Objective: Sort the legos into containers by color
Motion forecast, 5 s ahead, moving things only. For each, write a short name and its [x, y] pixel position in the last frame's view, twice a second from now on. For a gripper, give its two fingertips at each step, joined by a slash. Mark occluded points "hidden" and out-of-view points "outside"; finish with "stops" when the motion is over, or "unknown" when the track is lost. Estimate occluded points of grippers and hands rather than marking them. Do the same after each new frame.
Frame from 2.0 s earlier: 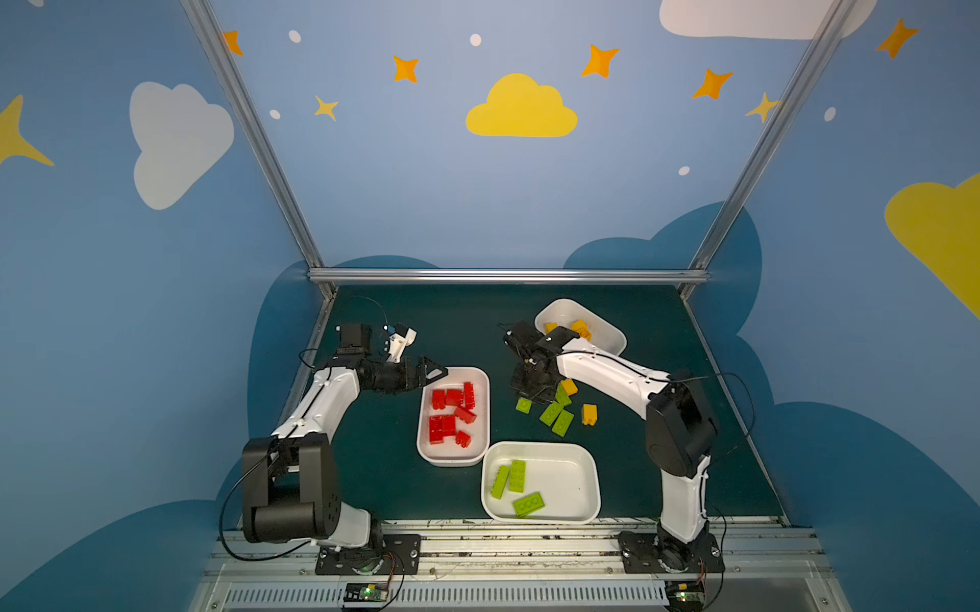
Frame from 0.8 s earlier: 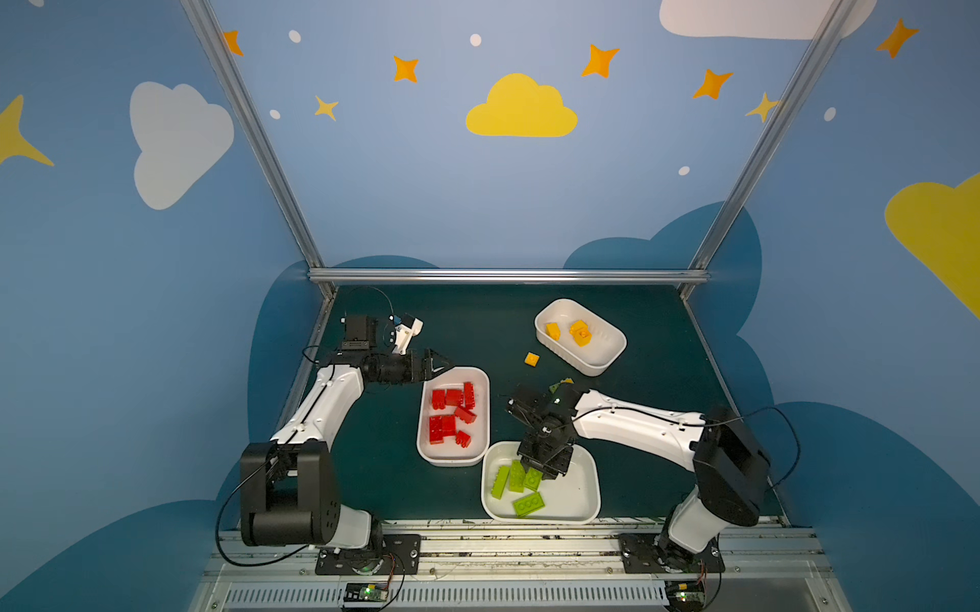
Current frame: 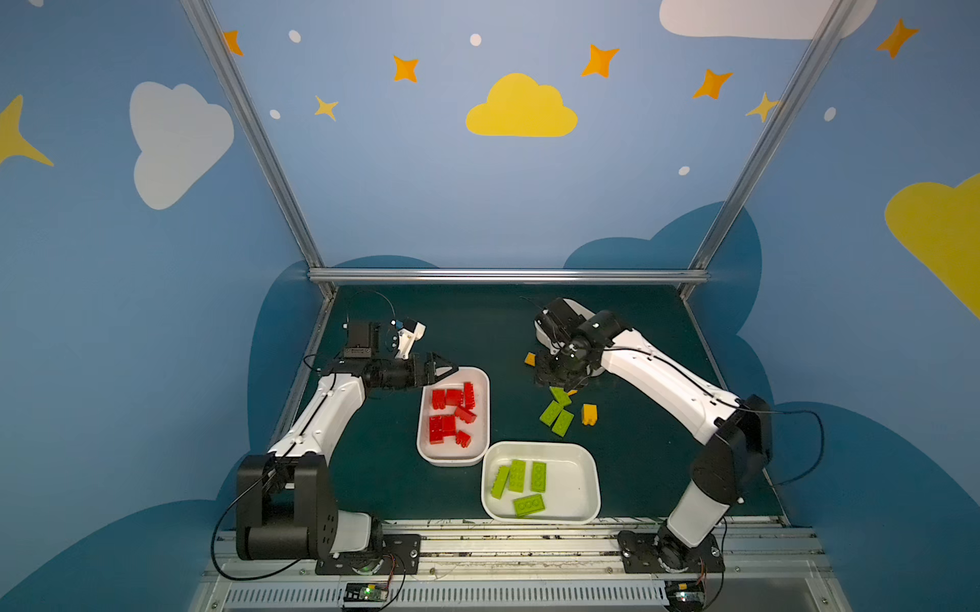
right gripper: [539, 381]/[563, 387] [530, 363]/[552, 369] [524, 356]/[544, 363] [520, 356]/[541, 363] [523, 357]/[541, 362] [547, 337]/[563, 340] [560, 330]/[577, 333] [557, 346]/[577, 350] [554, 367]/[576, 371] [553, 390]/[574, 396] [551, 393]/[571, 398]

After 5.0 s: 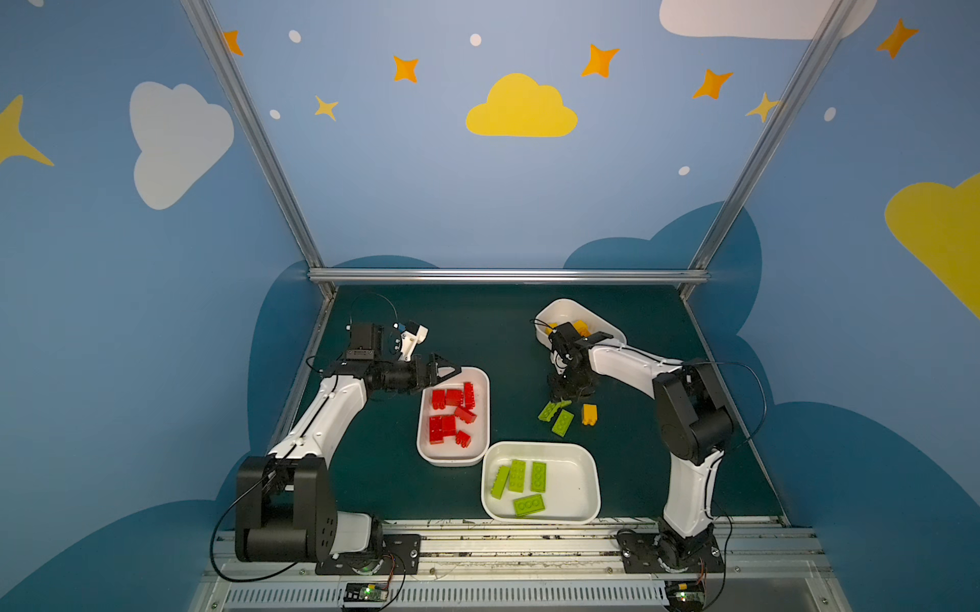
green lego brick: [560, 395] [559, 395] [555, 393] [553, 388] [554, 379] hidden hidden hidden [516, 496] stops
right gripper: [551, 393]/[571, 398] [548, 393]/[570, 396] [546, 393]/[564, 393] [544, 390]/[561, 387] [545, 389]/[561, 389] [540, 427]/[552, 437] [524, 489]/[531, 500] [528, 459]/[535, 472] [539, 410]/[553, 423] [535, 407]/[555, 412] [534, 410]/[556, 409]

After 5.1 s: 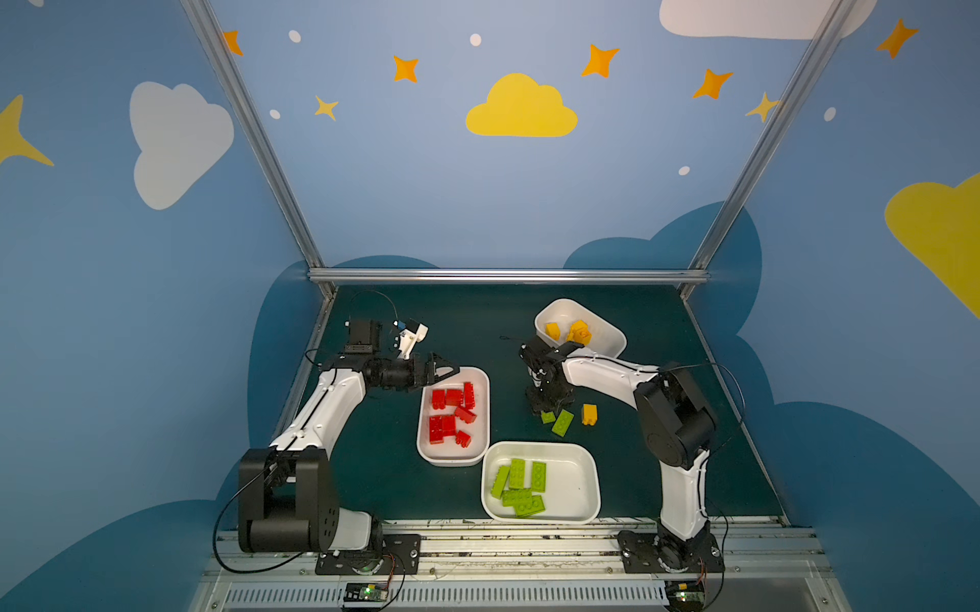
green lego brick: [545, 410] [545, 410] [545, 410] [545, 410] [545, 410] [545, 410] [545, 410] [545, 410] [547, 410] [552, 405] [567, 470]
right gripper: [534, 410]/[556, 409] [536, 405]/[556, 405] [536, 405]/[556, 405] [538, 405]/[557, 407] [544, 387]/[557, 395] [545, 384]/[554, 395] [536, 396]/[556, 404] [535, 409]/[557, 410] [537, 413]/[556, 410] [545, 408]/[561, 409] [561, 473]/[577, 468]

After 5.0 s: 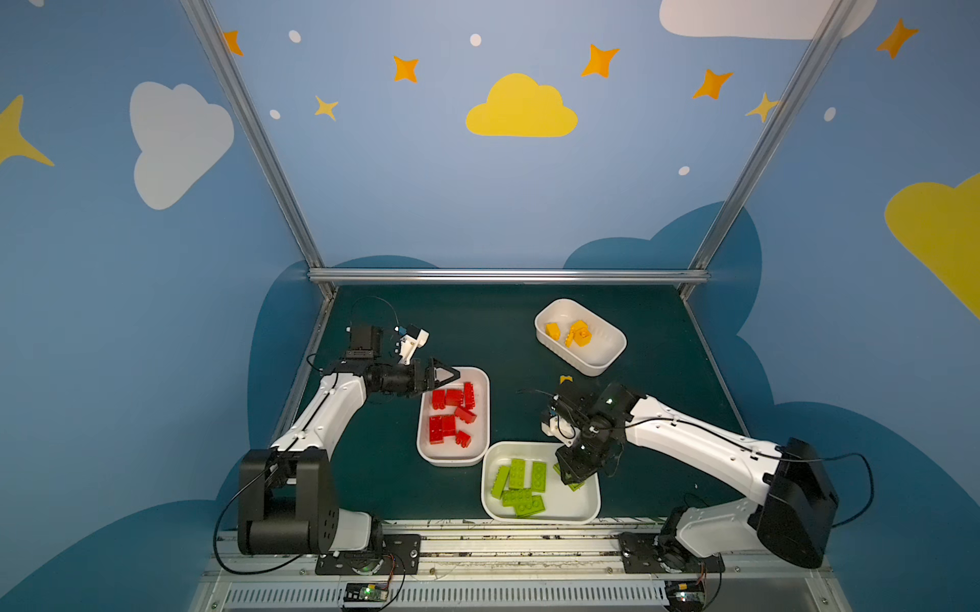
green lego brick: hidden hidden [562, 422] [562, 422] [564, 422] [569, 443] [574, 474] stops
right gripper: [562, 479]/[579, 473] [558, 445]/[576, 448] [555, 423]/[575, 430] [552, 416]/[577, 422] [554, 418]/[573, 421] [558, 442]/[576, 443] [563, 474]/[582, 471] [561, 421]/[580, 427] [550, 385]/[573, 390] [552, 381]/[572, 384] [560, 373]/[577, 375]

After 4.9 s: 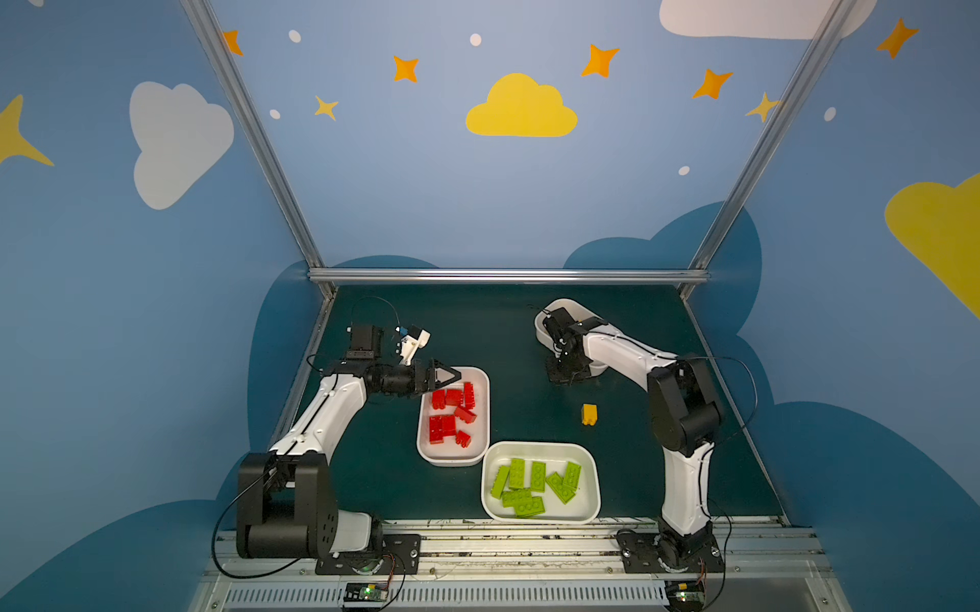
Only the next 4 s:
yellow lego brick: [590, 415] [590, 415] [590, 415] [590, 415] [590, 415] [589, 414] hidden hidden [582, 351]
right gripper: [554, 378]/[571, 379] [575, 359]/[593, 361] [590, 346]/[609, 349] [585, 352]/[607, 356] [577, 392]/[601, 398] [578, 412]/[599, 415] [581, 379]/[599, 381] [581, 340]/[599, 343] [577, 346]/[598, 349]

